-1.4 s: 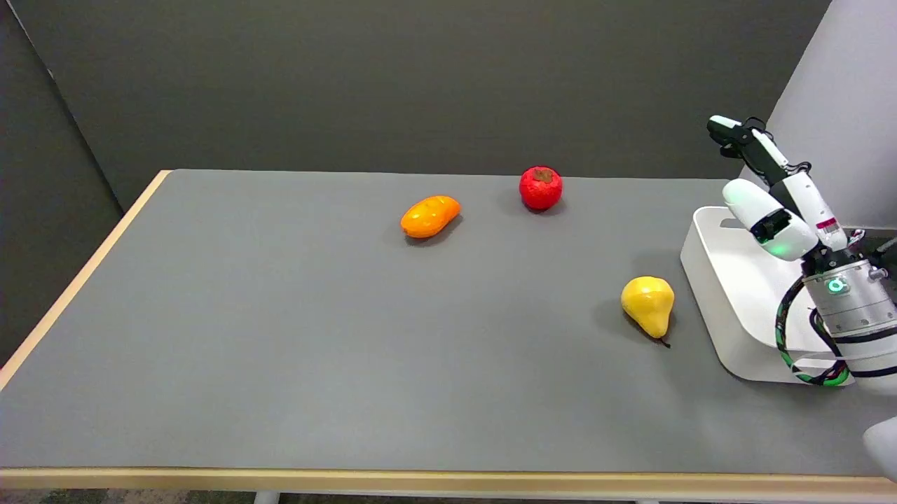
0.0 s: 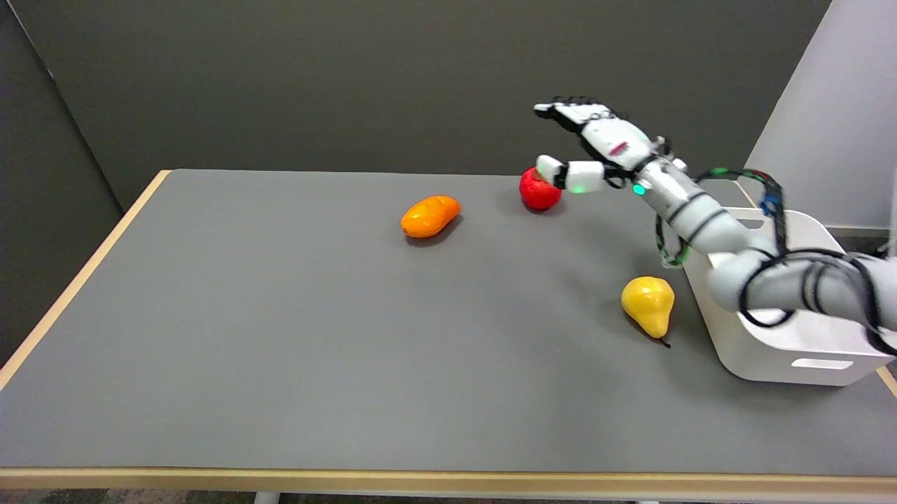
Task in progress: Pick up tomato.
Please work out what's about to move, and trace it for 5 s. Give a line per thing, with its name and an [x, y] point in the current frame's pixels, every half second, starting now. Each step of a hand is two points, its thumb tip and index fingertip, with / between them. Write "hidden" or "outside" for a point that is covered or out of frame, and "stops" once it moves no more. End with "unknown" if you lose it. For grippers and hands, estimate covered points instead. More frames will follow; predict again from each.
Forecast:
red tomato: [541, 188] [541, 188] [541, 188] [541, 188] [541, 188] [541, 188] [541, 188] [542, 189] [546, 196] [552, 206] [552, 203]
white five-fingered robot hand: [541, 162]/[535, 108] [516, 158]/[514, 106] [509, 178]/[506, 125] [502, 182]/[505, 136] [512, 182]/[520, 139] [513, 189]/[523, 148] [510, 198]/[519, 158] [509, 202]/[516, 159] [512, 204]/[516, 158] [516, 209]/[517, 157] [526, 220]/[527, 169]

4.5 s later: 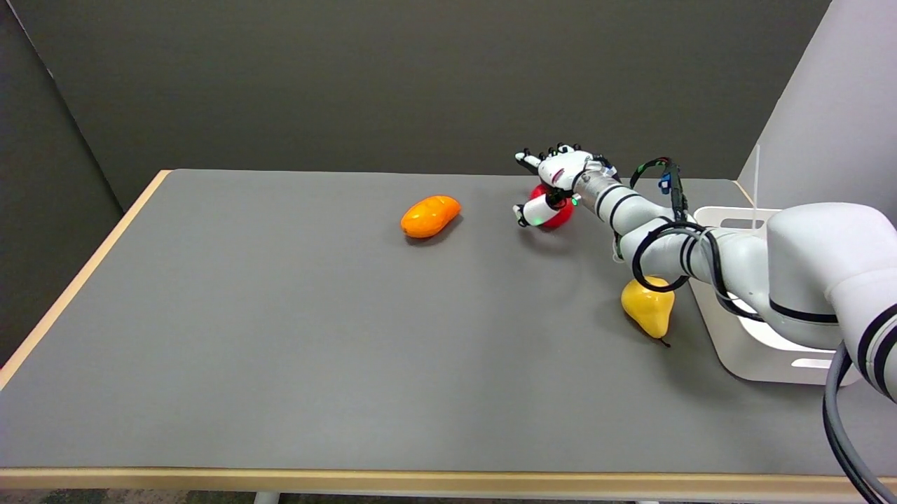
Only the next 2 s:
red tomato: [552, 206] [552, 203] [561, 209] [558, 189] [556, 178]
white five-fingered robot hand: [516, 209]/[517, 157] [526, 220]/[527, 169] [544, 232]/[540, 185] [535, 216]/[546, 159] [530, 206]/[549, 144]

